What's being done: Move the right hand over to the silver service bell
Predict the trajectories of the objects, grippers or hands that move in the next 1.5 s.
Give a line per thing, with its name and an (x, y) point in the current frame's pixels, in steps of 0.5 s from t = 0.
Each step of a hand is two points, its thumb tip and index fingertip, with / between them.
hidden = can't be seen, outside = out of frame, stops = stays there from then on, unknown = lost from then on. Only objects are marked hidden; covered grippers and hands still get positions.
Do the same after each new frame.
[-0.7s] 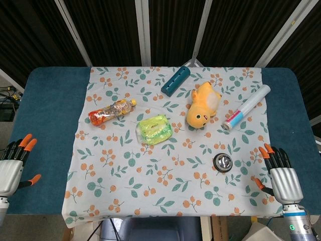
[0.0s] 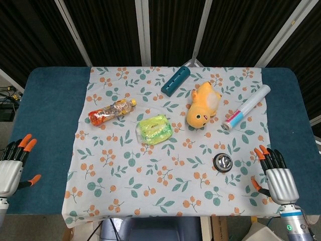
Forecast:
right robot hand: (252, 179)/(255, 149) (244, 173)/(236, 152) (237, 175)/(228, 155) (237, 178)/(226, 158)

